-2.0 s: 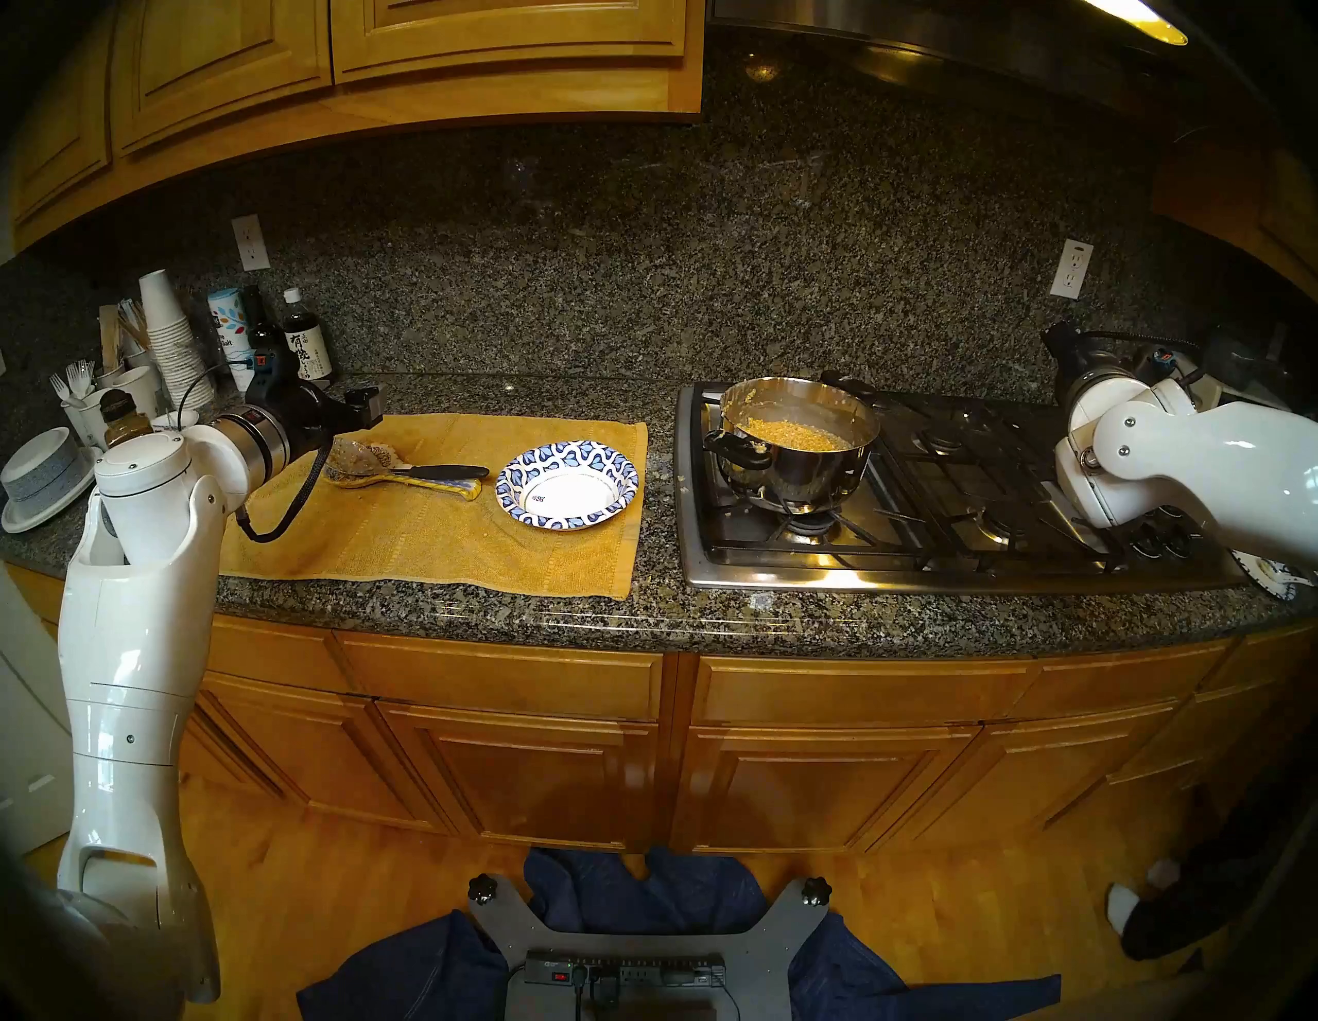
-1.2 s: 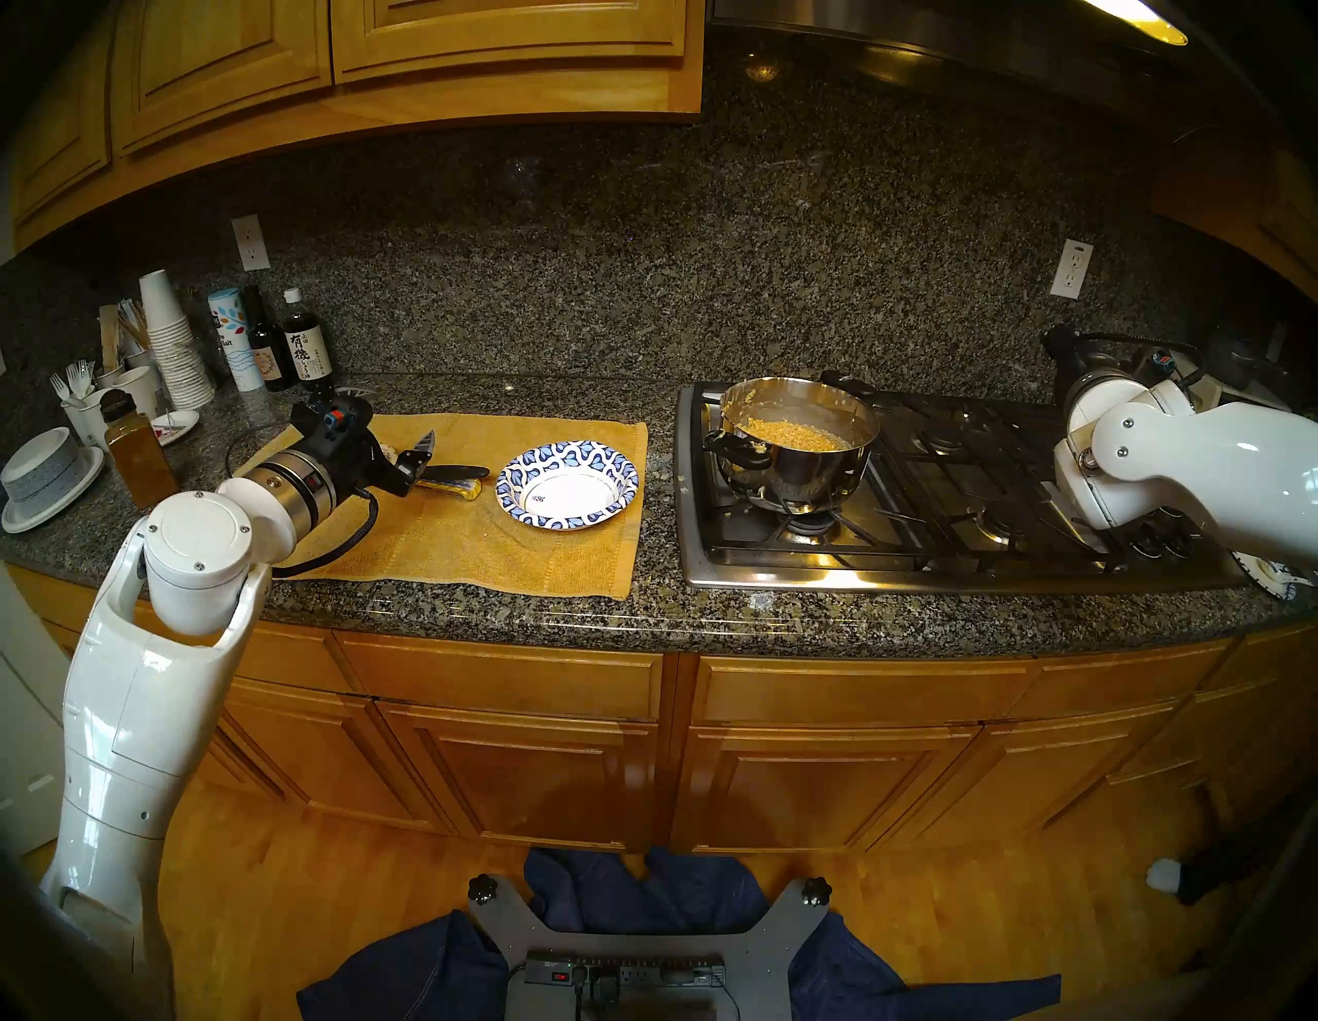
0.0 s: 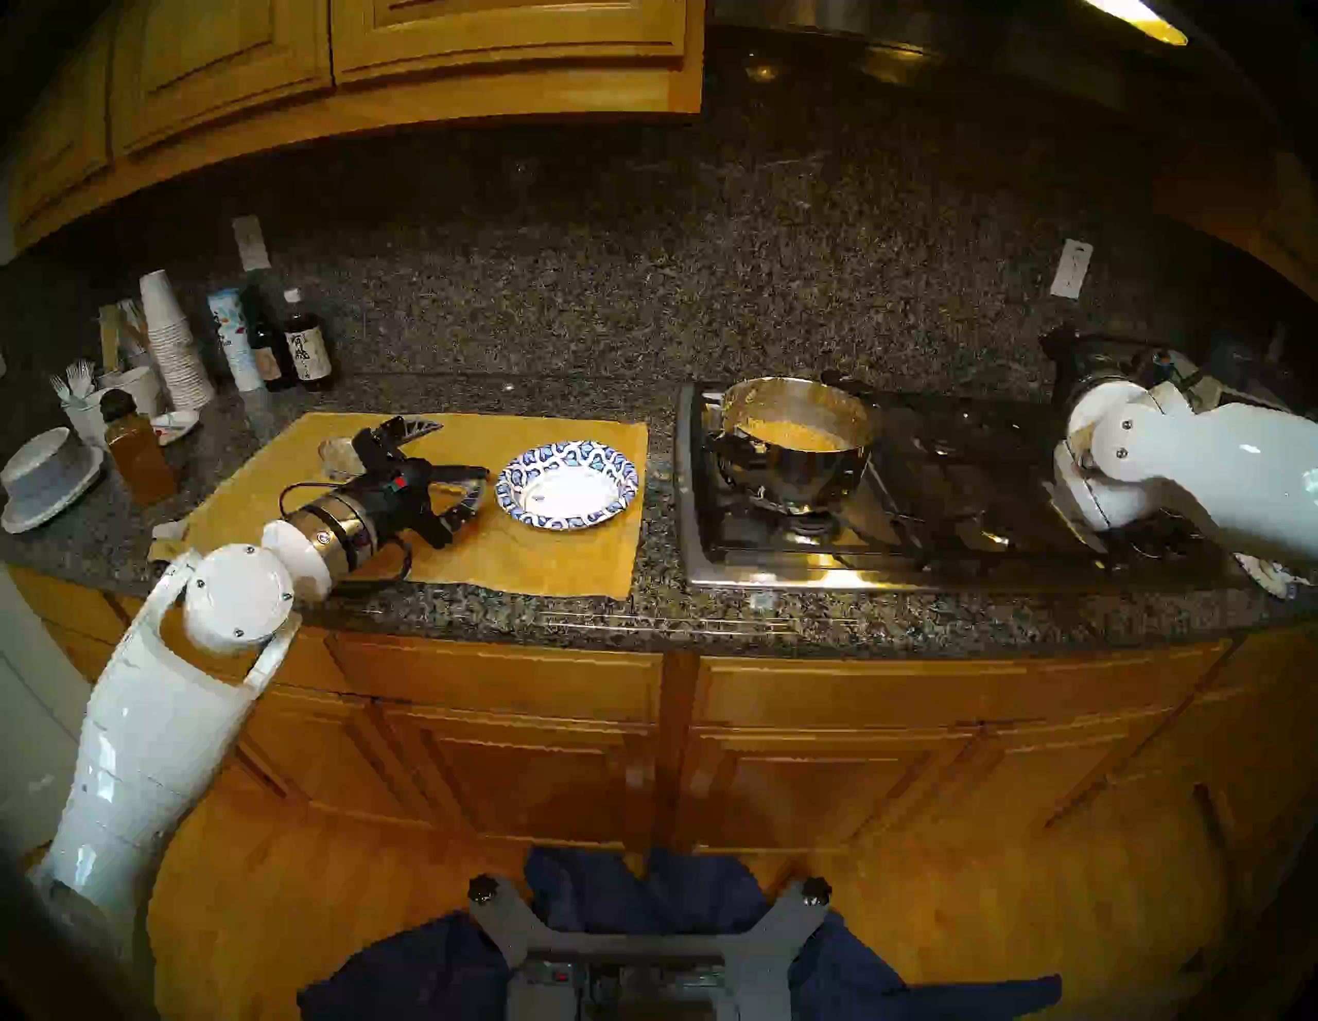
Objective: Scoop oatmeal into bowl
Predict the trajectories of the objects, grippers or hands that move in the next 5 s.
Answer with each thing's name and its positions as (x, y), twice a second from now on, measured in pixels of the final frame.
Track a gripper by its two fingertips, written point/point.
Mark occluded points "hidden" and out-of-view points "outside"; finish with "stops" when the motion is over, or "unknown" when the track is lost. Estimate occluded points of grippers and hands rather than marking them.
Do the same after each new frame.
robot's left gripper: (418, 438)/(461, 492) (427, 433)/(464, 490) (428, 436)/(459, 494) (430, 436)/(460, 493) (432, 444)/(460, 500) (437, 434)/(466, 490) (434, 432)/(461, 488) (433, 433)/(457, 484) (439, 449)/(451, 476) (443, 457)/(450, 473) (442, 461)/(443, 463)

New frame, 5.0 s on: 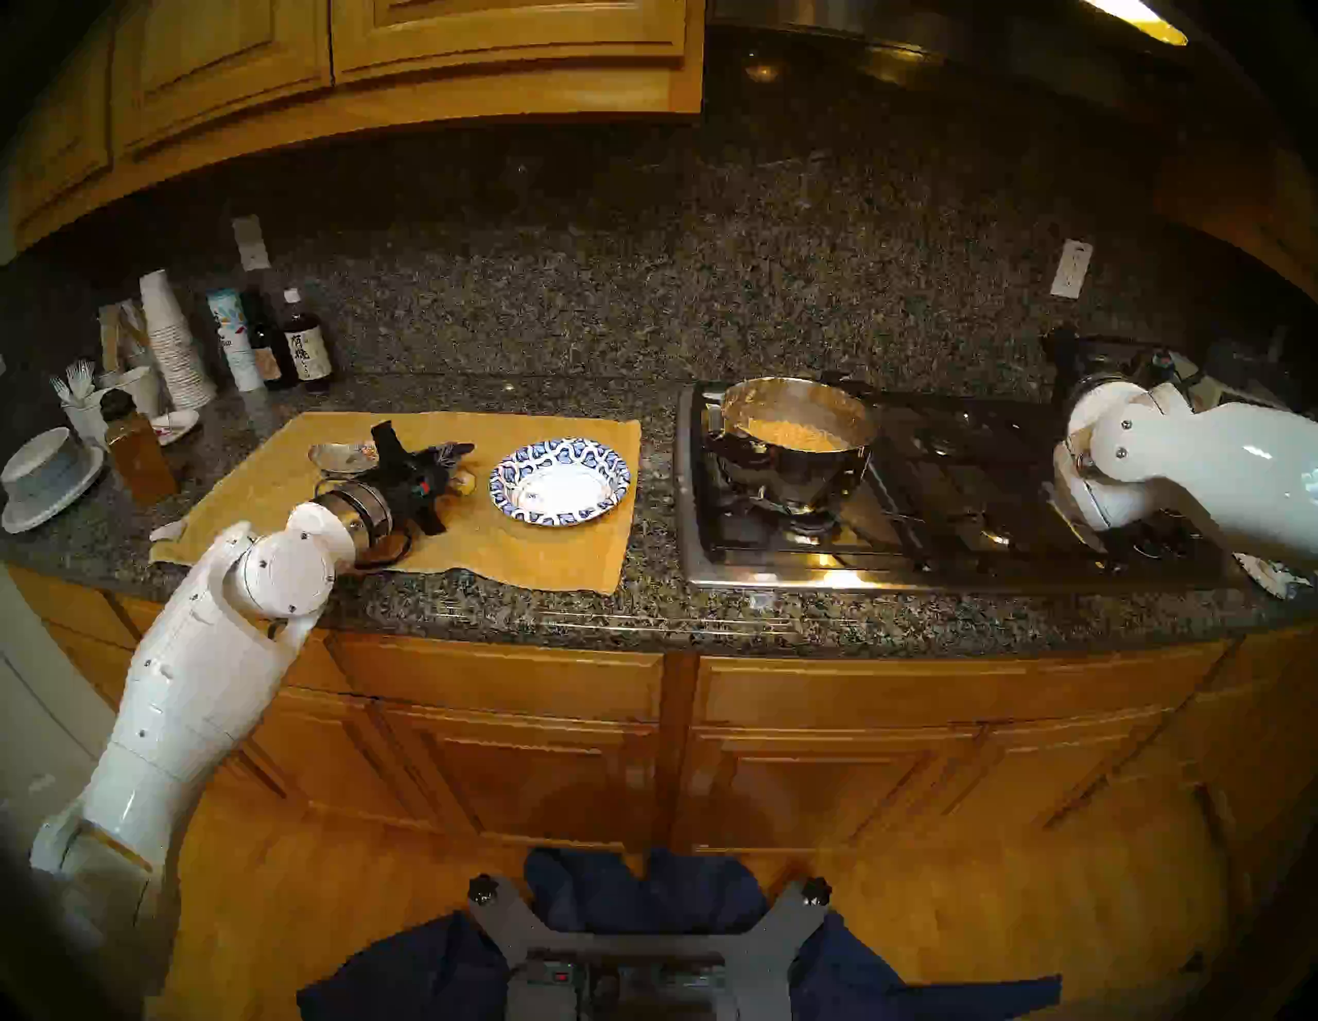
metal serving spoon with black handle: (393, 453) (395, 426) (418, 375) (554, 321) (729, 290) (818, 319) (841, 359) (844, 376) (841, 401) (838, 427) (836, 443)
robot's left gripper: (442, 461)/(443, 463) (434, 413)/(435, 415) (452, 362)/(453, 364) (570, 303)/(572, 306) (742, 262)/(744, 266) (834, 286)/(836, 289) (866, 316)/(869, 319) (869, 325)/(871, 328) (845, 392)/(846, 394) (851, 422)/(853, 425) (821, 372)/(860, 440)

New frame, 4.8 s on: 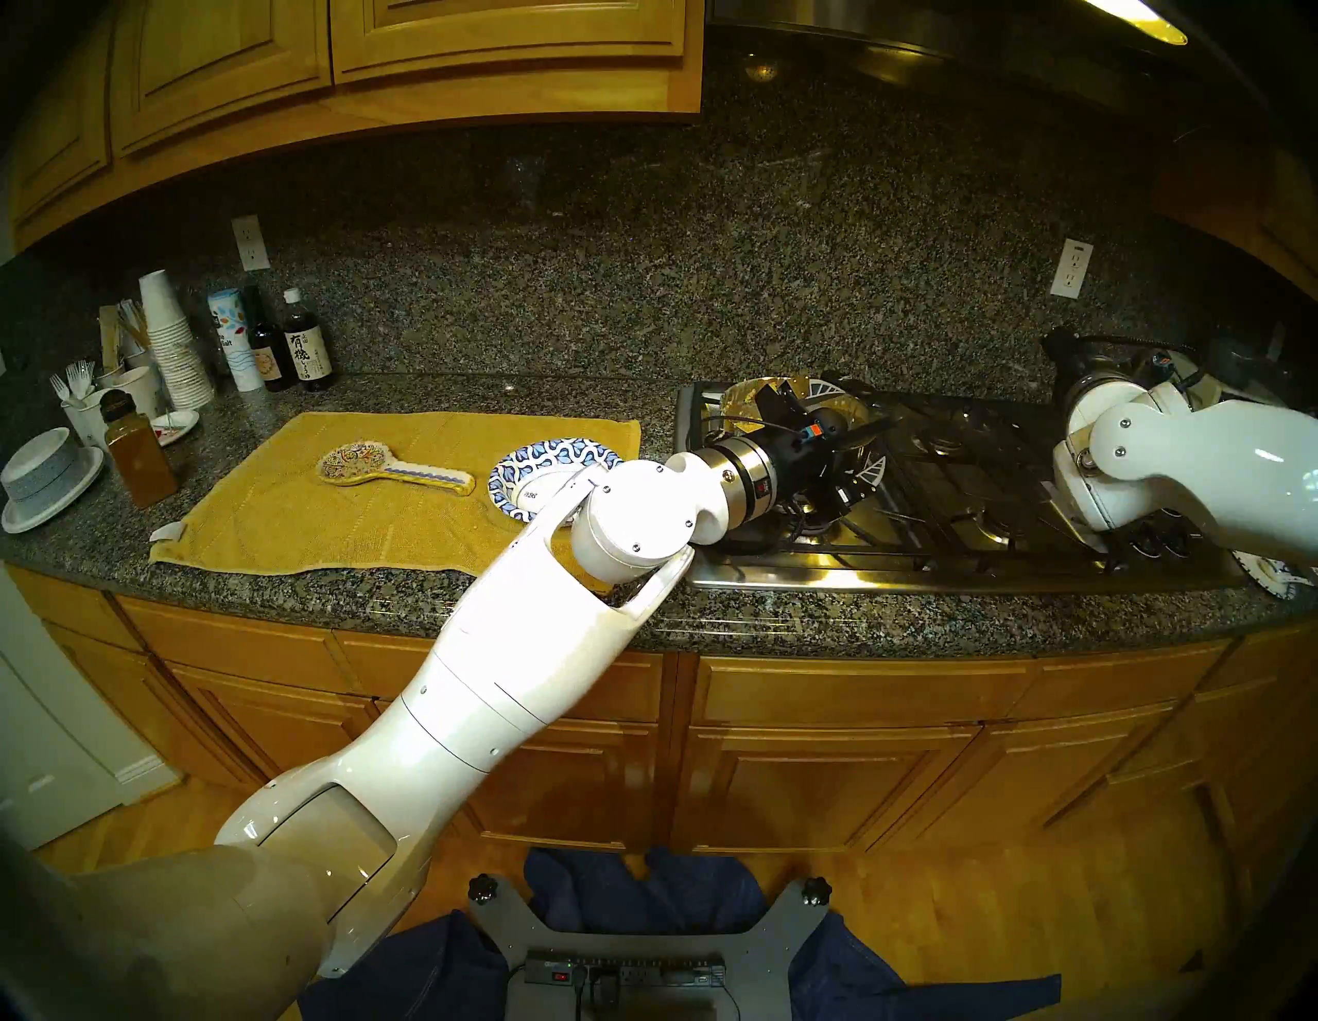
robot's left gripper: (826, 403)/(866, 467) (777, 268)/(827, 340) (565, 207)/(626, 264) (336, 321)/(398, 355) (201, 339)/(271, 361) (144, 368)/(216, 376) (145, 389)/(218, 396) stops
robot's right gripper: (1103, 406)/(1069, 347) (1102, 409)/(1068, 349) (1101, 413)/(1067, 354) (1100, 415)/(1067, 356) (1100, 413)/(1066, 354) (1042, 421)/(1001, 364) (972, 395)/(926, 342) (947, 418)/(895, 365) (953, 435)/(896, 384) (934, 441)/(874, 394) (923, 467)/(861, 422)

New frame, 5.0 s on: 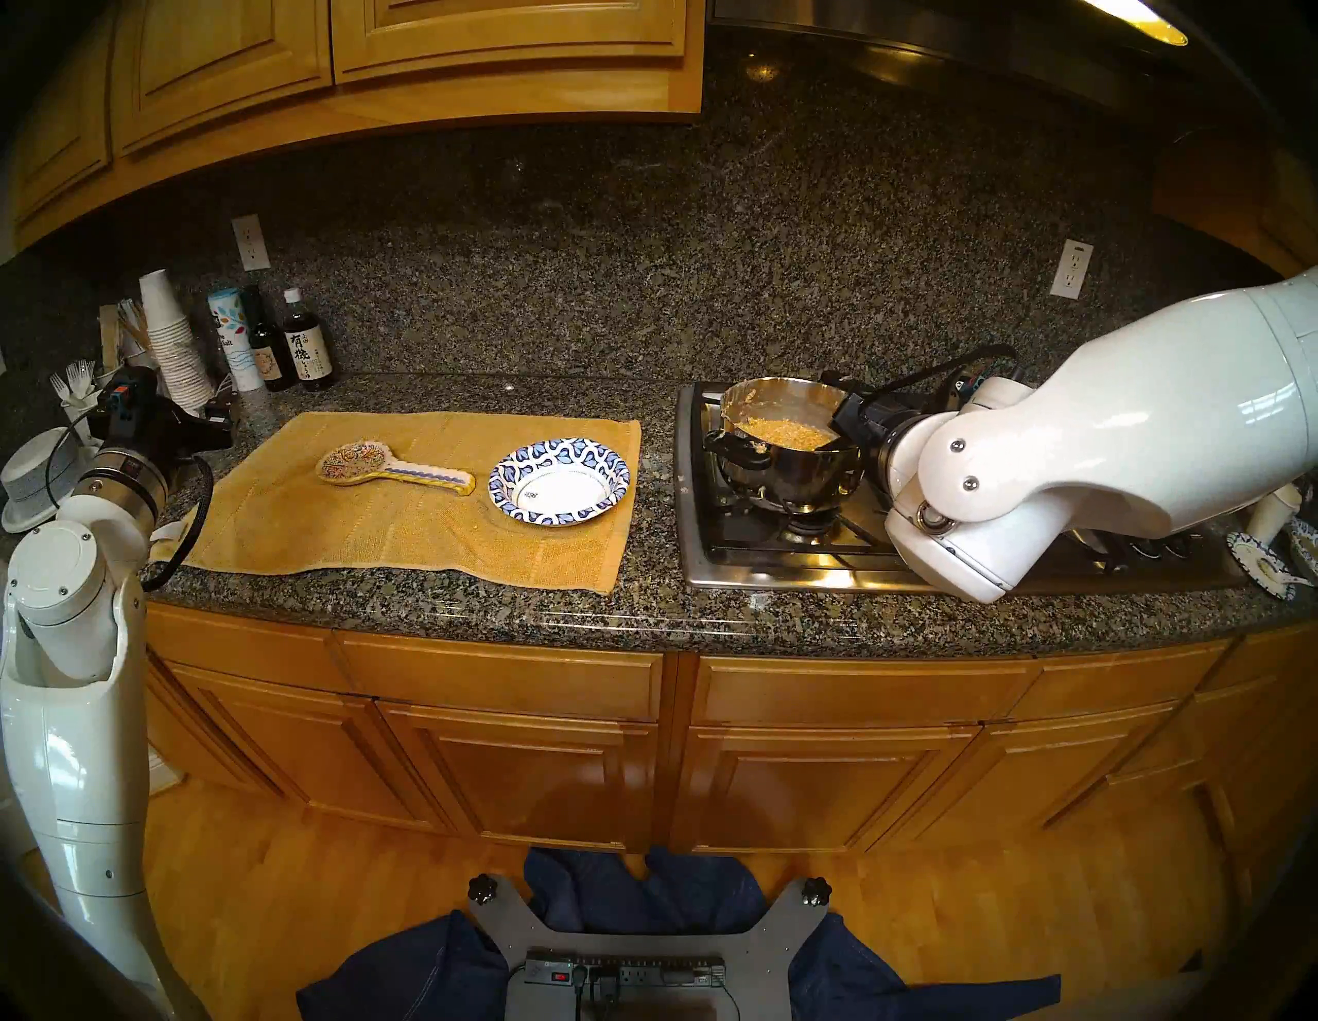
robot's right gripper: (923, 467)/(861, 422) (911, 479)/(848, 437) (911, 478)/(848, 436) (898, 467)/(866, 446) (885, 455)/(883, 453) (916, 467)/(858, 427) (928, 445)/(871, 404) (924, 450)/(867, 409) (900, 435)/(883, 422) (895, 425)/(889, 420) (900, 389)/(896, 386)

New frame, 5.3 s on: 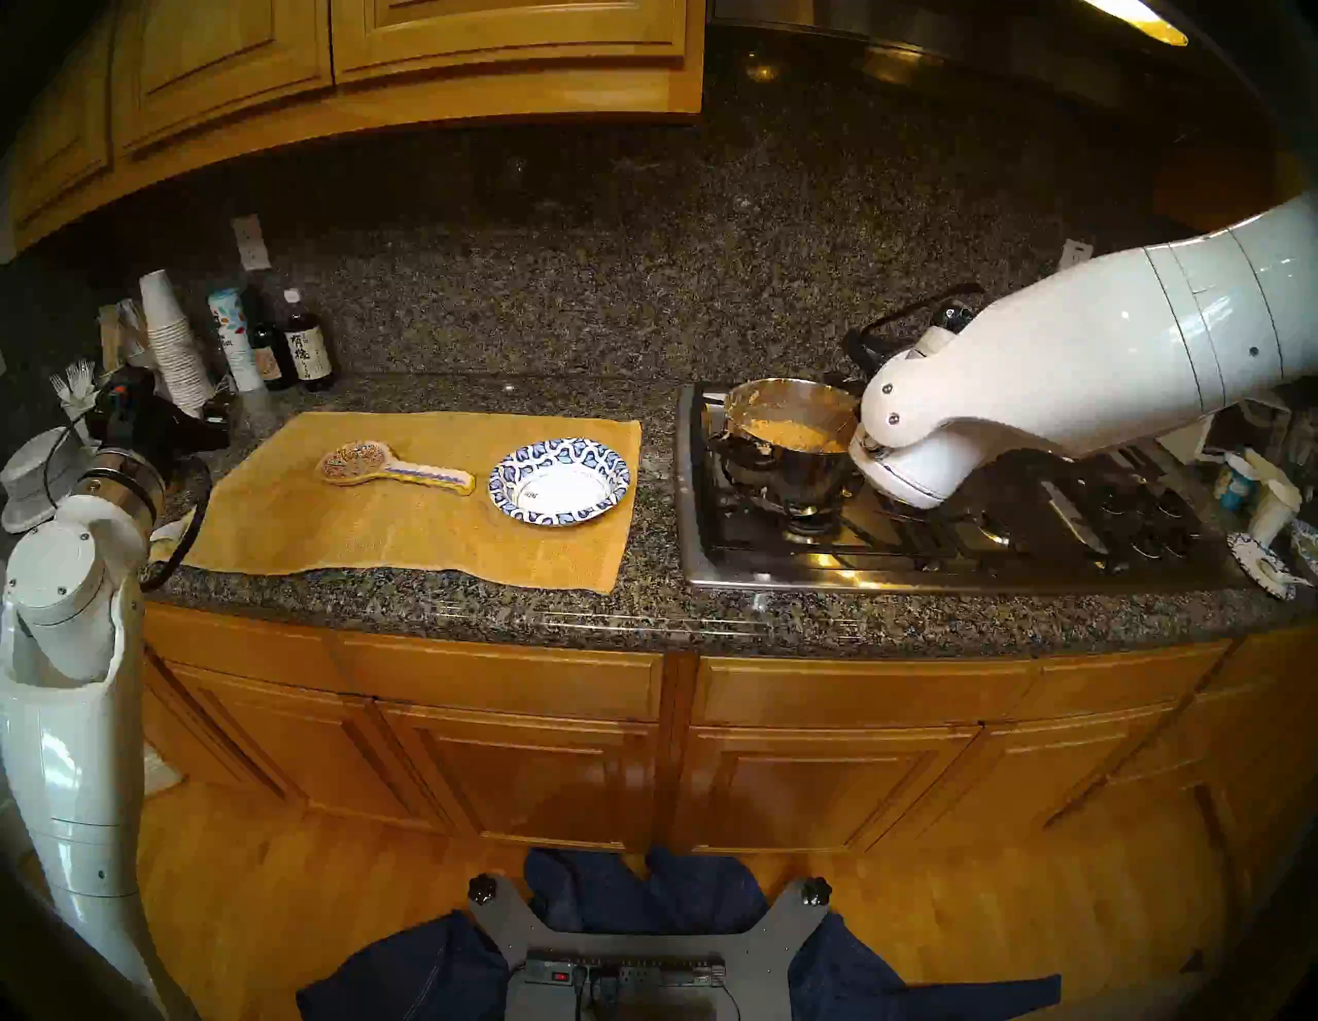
robot's right gripper: (902, 368)/(900, 366) (914, 336)/(912, 335) (902, 308)/(899, 307) (879, 295)/(876, 295) (841, 316)/(839, 316) (858, 338)/(856, 338) (901, 382)/(899, 381) (896, 383)/(894, 382) (862, 400)/(860, 399) (859, 395)/(857, 394) (865, 390)/(864, 389)

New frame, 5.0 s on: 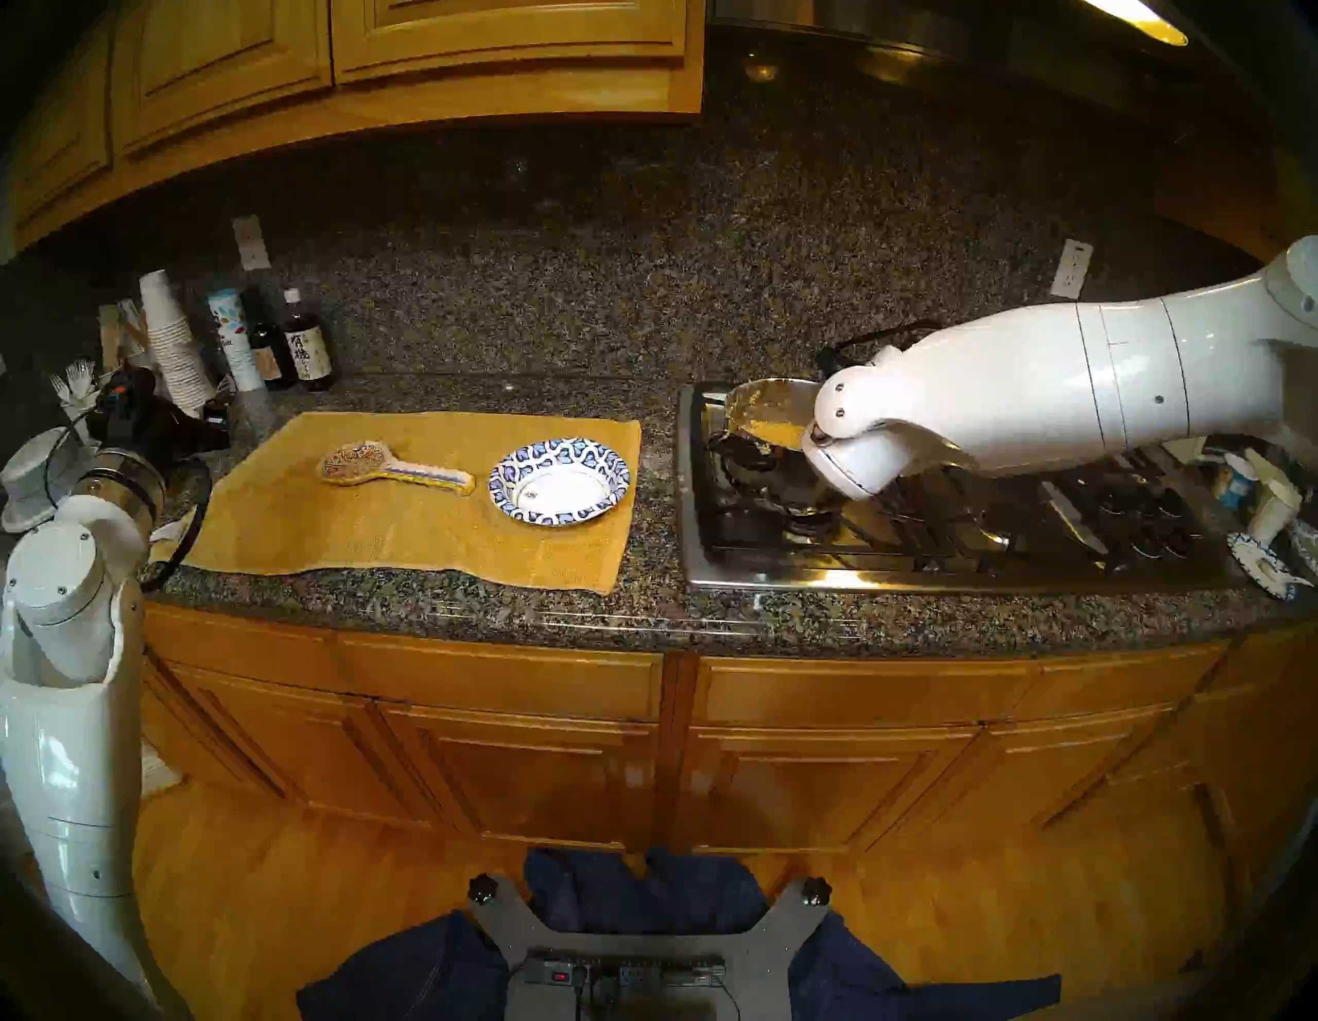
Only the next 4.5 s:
metal serving spoon with black handle: hidden (844, 434) (845, 429) (847, 419) (849, 408) (850, 391) (852, 375) (852, 358) (850, 349) (844, 345)
robot's right gripper: (865, 390)/(864, 389) (891, 391)/(890, 389) (898, 381)/(897, 379) (898, 368)/(897, 367) (919, 362)/(918, 360) (929, 354)/(928, 353) (936, 337)/(936, 335) (941, 309)/(940, 307) stops

